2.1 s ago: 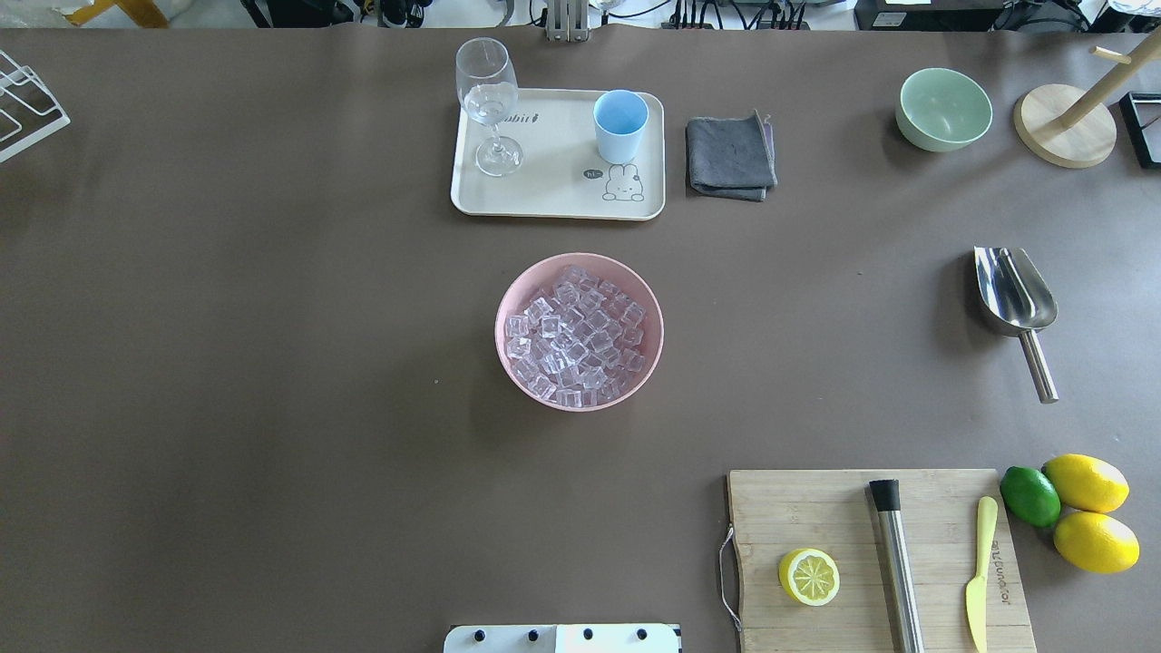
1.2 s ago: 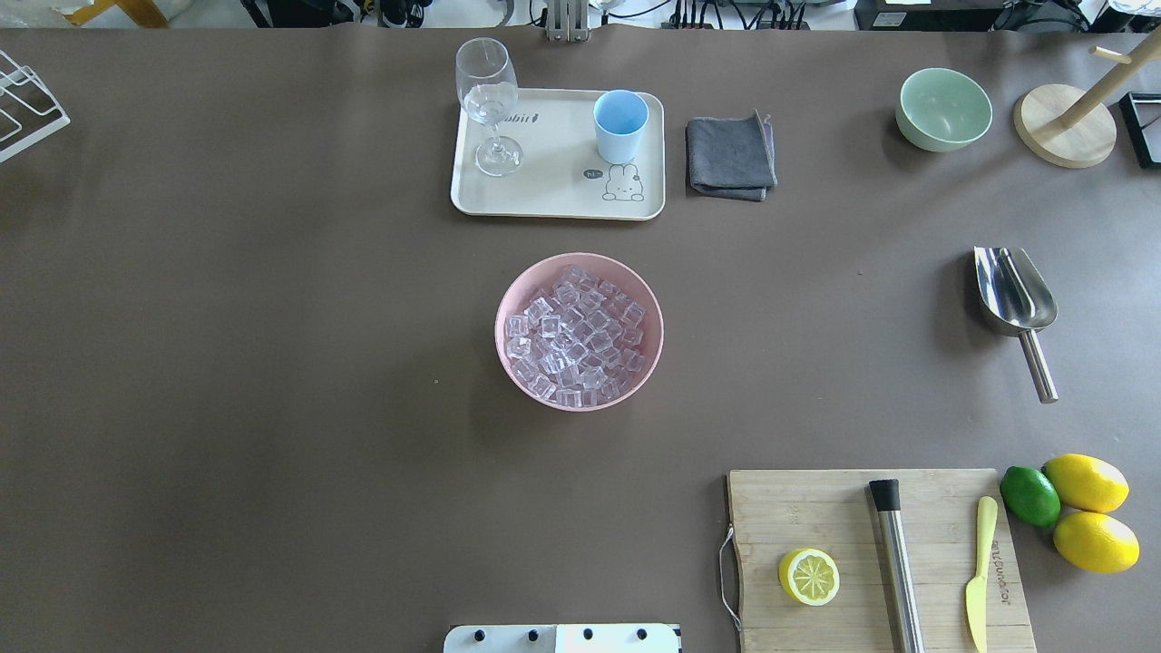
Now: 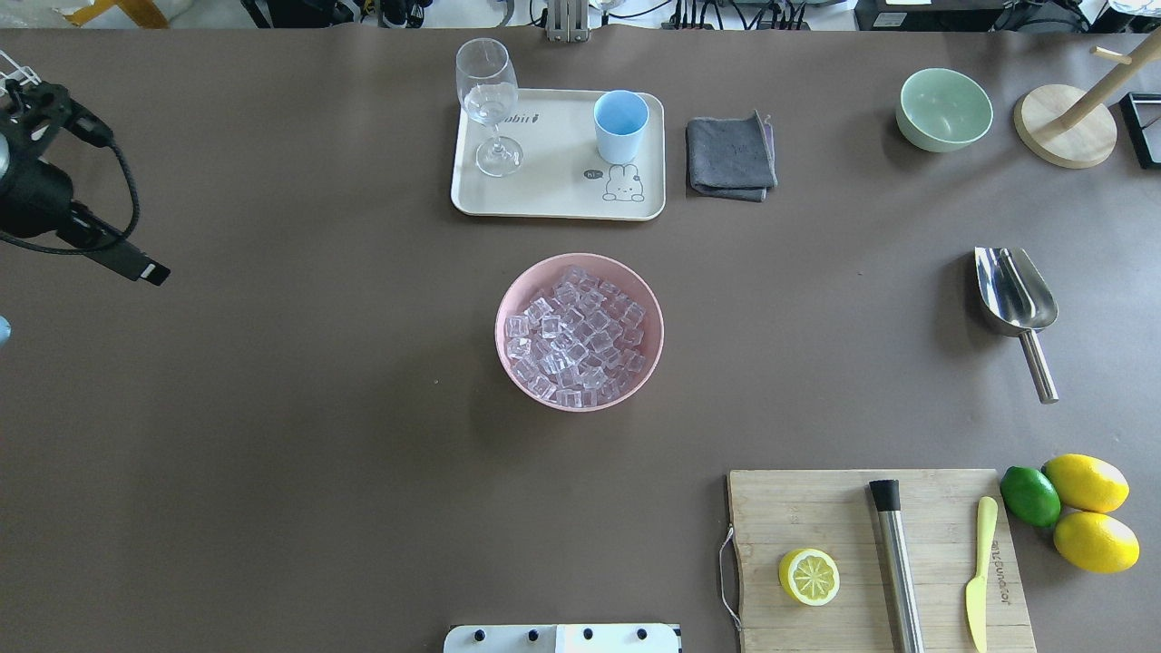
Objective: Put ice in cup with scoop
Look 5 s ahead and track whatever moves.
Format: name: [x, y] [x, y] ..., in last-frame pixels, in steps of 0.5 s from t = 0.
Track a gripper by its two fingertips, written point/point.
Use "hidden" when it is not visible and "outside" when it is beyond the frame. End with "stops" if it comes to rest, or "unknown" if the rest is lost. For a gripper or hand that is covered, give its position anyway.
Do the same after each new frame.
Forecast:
metal scoop: [1018, 305] [1018, 305] [1018, 305] [1018, 305] [1018, 305] [1018, 305] [1006, 285] [989, 257] [973, 232] [959, 233] [880, 264]
robot's left gripper: [67, 240]/[113, 268] [256, 275]/[284, 319] [388, 337]/[406, 399] [435, 344]/[444, 408] [469, 329]/[471, 392] [495, 314]/[498, 375] [503, 313]/[509, 373] [504, 312]/[510, 372] [482, 316]/[486, 379] stops
robot's right gripper: outside [1117, 288]/outside [1057, 326]/[1132, 335] [1027, 365]/[1098, 373] [1018, 384]/[1089, 391] [1020, 397]/[1074, 402] [1034, 400]/[1051, 401] [1031, 373]/[1048, 373] [1018, 341]/[1032, 333] [1024, 319]/[1029, 302] [1003, 279]/[998, 258]

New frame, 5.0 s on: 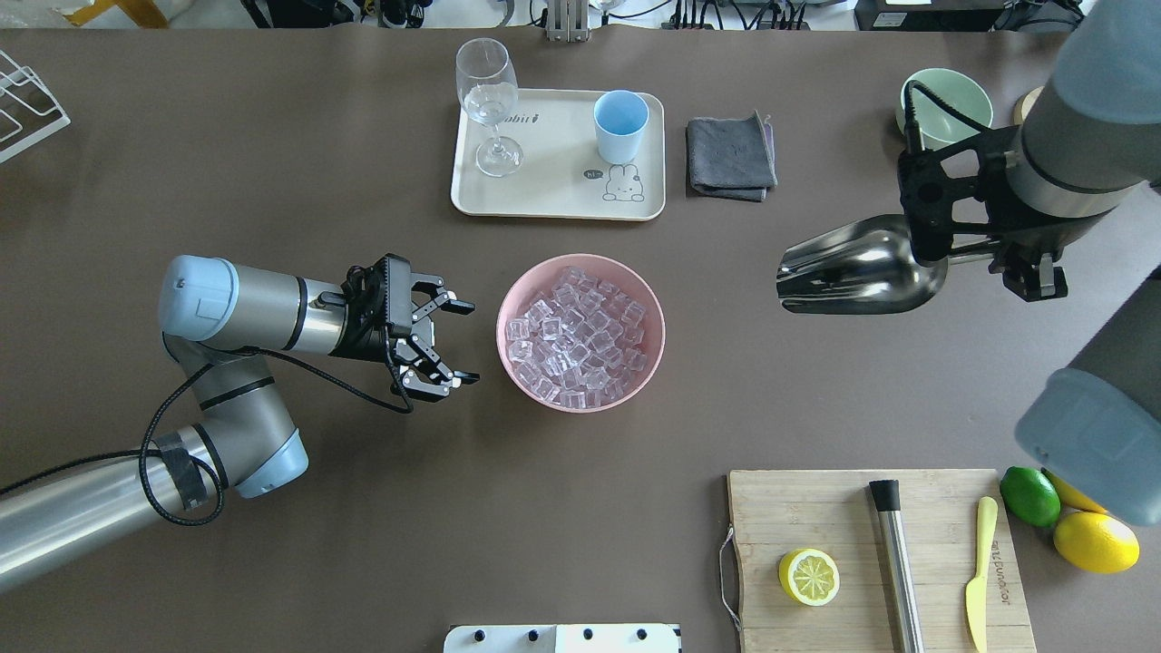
metal scoop: [878, 265] [793, 284] [708, 303] [688, 302] [676, 298] [663, 299] [646, 315] [628, 330] [613, 337] [613, 326] [606, 316]
pink bowl of ice: [580, 332] [580, 332] [580, 332] [580, 332] [580, 332] [580, 332] [579, 333] [577, 334] [600, 345] [597, 328] [586, 328]
clear ice cubes: [579, 334] [579, 334] [579, 334] hidden hidden hidden hidden hidden [570, 335] [569, 308] [566, 301]
robot's left gripper: [475, 315]/[477, 379] [492, 310]/[496, 373] [499, 318]/[504, 381] stops
robot's right gripper: [1002, 277]/[997, 257] [921, 264]/[911, 247] [836, 267]/[827, 251] [795, 279]/[787, 264] [767, 281]/[761, 266] [743, 283]/[738, 268] [716, 305]/[712, 290] [706, 343]/[703, 327] [737, 361]/[735, 344] [726, 363]/[726, 346] [709, 360]/[712, 344]

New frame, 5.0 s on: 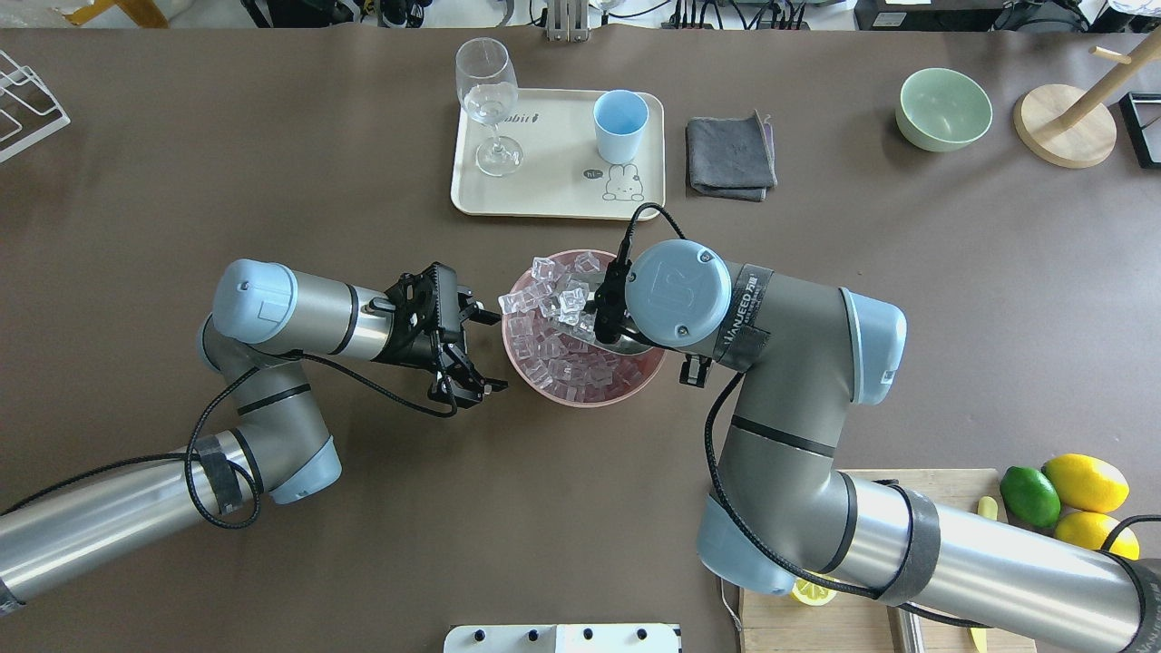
metal scoop: [606, 316] [609, 302] [613, 288] [629, 271] [676, 229] [714, 175] [718, 149] hidden hidden hidden [695, 98]
clear ice cubes: [566, 301] [579, 290] [592, 279] [612, 263] [660, 226] [702, 178] [709, 152] hidden hidden hidden [663, 102]
robot's left gripper: [501, 326]/[506, 387] [501, 327]/[506, 388] [501, 327]/[506, 389] [500, 327]/[505, 388] [501, 327]/[506, 389] [500, 327]/[505, 389] [497, 324]/[502, 385] [499, 320]/[506, 381] [493, 310]/[503, 369] [433, 275]/[448, 333] [326, 265]/[354, 316]
robot's right gripper: [709, 360]/[712, 344] [706, 358]/[710, 341] [706, 356]/[710, 339] [725, 331]/[731, 315] [753, 326]/[760, 311] [785, 265]/[793, 253] [791, 230]/[802, 219] [775, 200]/[784, 188] [773, 186]/[781, 174] [783, 160]/[790, 149] [780, 146]/[787, 135]

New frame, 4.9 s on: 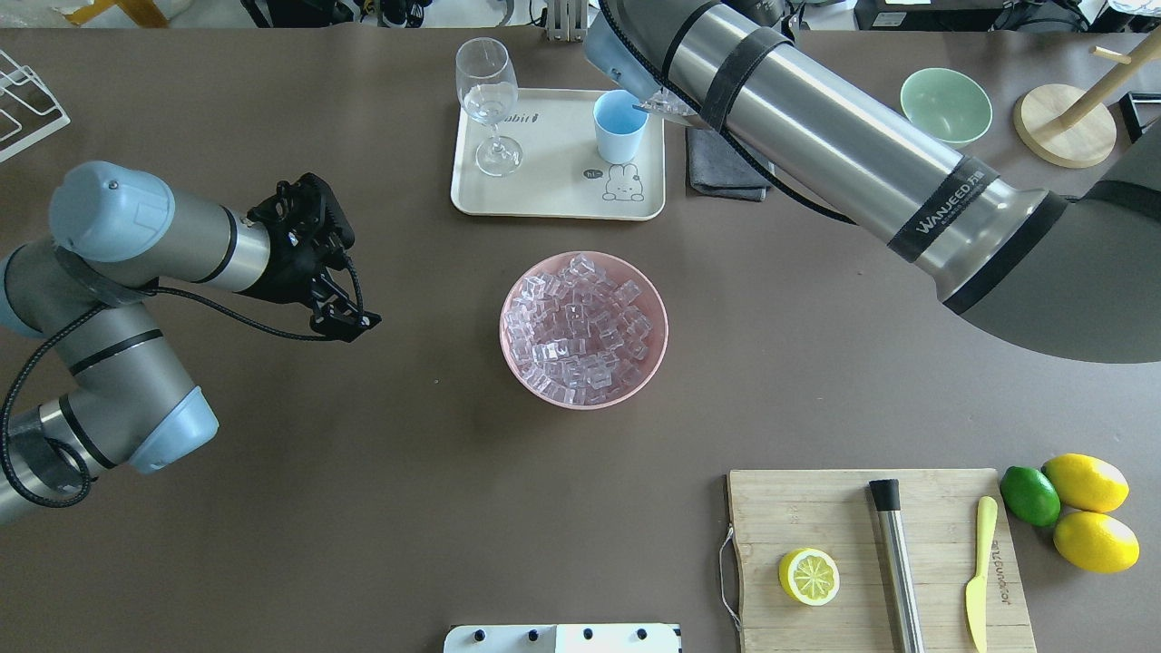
metal scoop: [698, 100] [683, 91] [680, 88] [681, 82] [730, 67] [876, 47] [969, 85] [1061, 124] [1145, 164] [1123, 218] [1102, 273]
clear ice cubes: [668, 103] [647, 97] [630, 106] [613, 122] stops
robot's left gripper: [357, 271]/[381, 325] [197, 233]/[242, 274] outside/[45, 266] outside outside outside stops
robot's right gripper: [781, 149]/[788, 138] [777, 140]/[784, 129] [775, 132]/[782, 121] [771, 127]/[778, 117] [805, 96]/[812, 84] [944, 96]/[952, 83] [1106, 164]/[1121, 154] outside outside outside [1135, 393]/[1153, 394]

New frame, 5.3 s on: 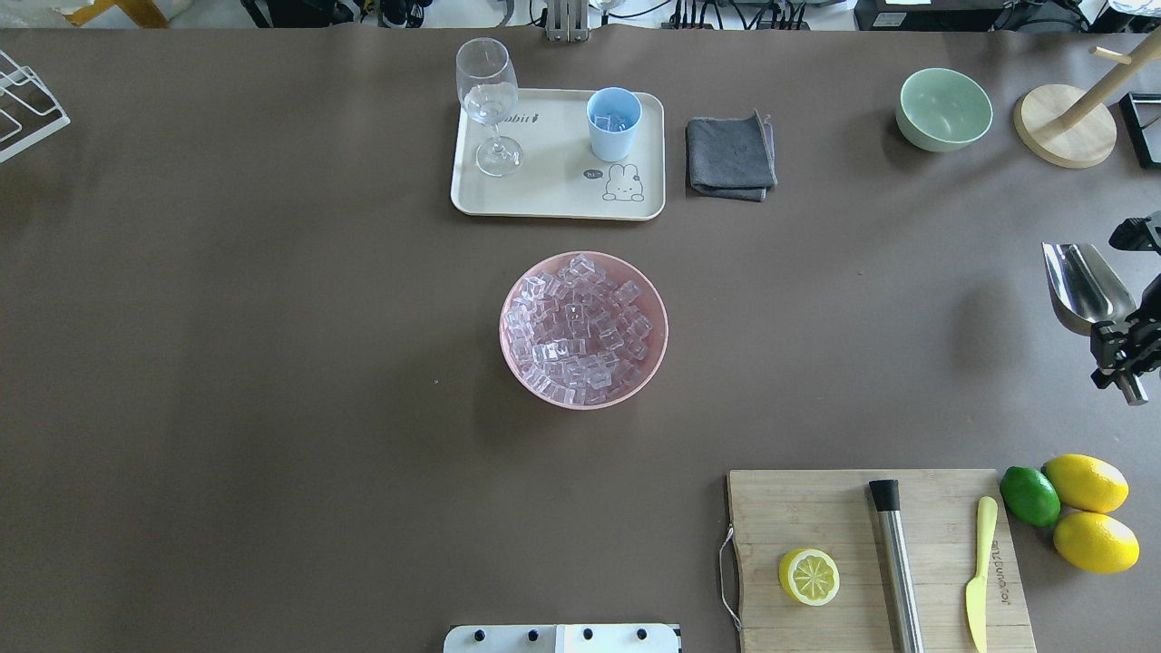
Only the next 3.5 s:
robot's right gripper: [1121, 407]/[1139, 407] [1116, 408]/[1133, 408] [1114, 408]/[1131, 409] [1097, 401]/[1132, 402] [1082, 387]/[1148, 388] [1130, 319]/outside outside outside

